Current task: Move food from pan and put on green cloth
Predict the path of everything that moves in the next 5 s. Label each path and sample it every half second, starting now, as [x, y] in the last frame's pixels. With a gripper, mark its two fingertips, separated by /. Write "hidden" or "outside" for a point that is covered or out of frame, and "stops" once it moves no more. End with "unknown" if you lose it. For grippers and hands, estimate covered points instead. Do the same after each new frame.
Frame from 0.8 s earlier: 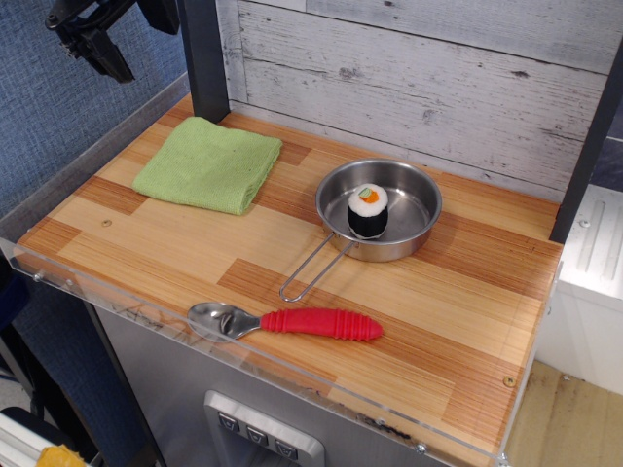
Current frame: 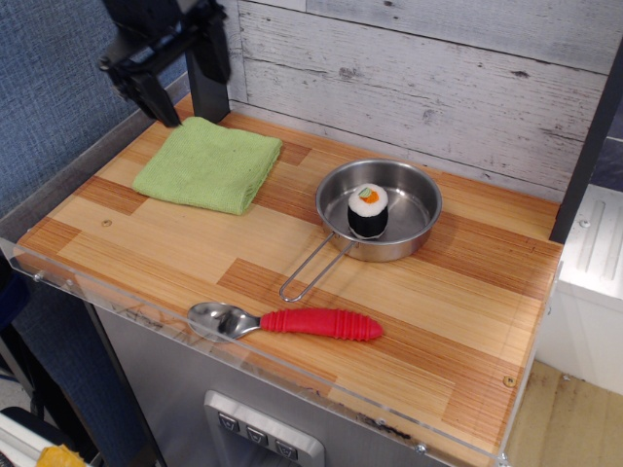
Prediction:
sushi roll: [368, 211] [368, 211] [368, 211] [369, 211] [373, 210] [374, 211] [373, 197] [361, 134] [290, 53] [241, 49] [215, 96]
black robot gripper: [174, 125]/[222, 81] [240, 156]/[294, 114] [307, 187]/[366, 148] [333, 211]/[390, 176] [353, 229]/[403, 199] [357, 232]/[396, 207] [358, 217]/[393, 194] [345, 157]/[381, 130] [275, 77]/[309, 49] [227, 72]/[260, 45] [202, 118]/[233, 92]

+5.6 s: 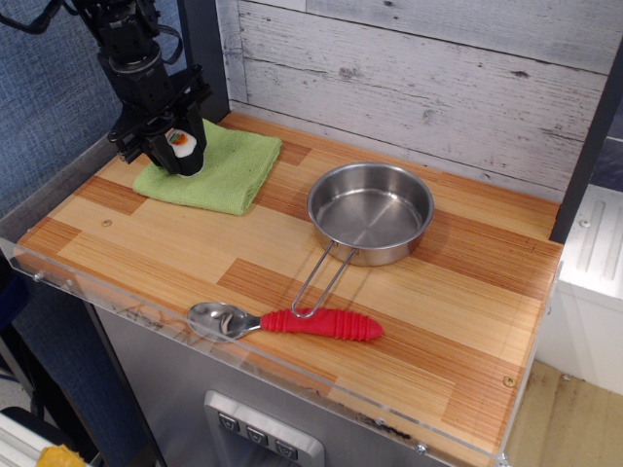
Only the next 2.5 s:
black robot gripper: [172, 172]/[201, 148] [163, 180]/[200, 149] [161, 184]/[204, 147] [153, 133]/[196, 93] [134, 74]/[179, 27] [117, 52]/[164, 2]

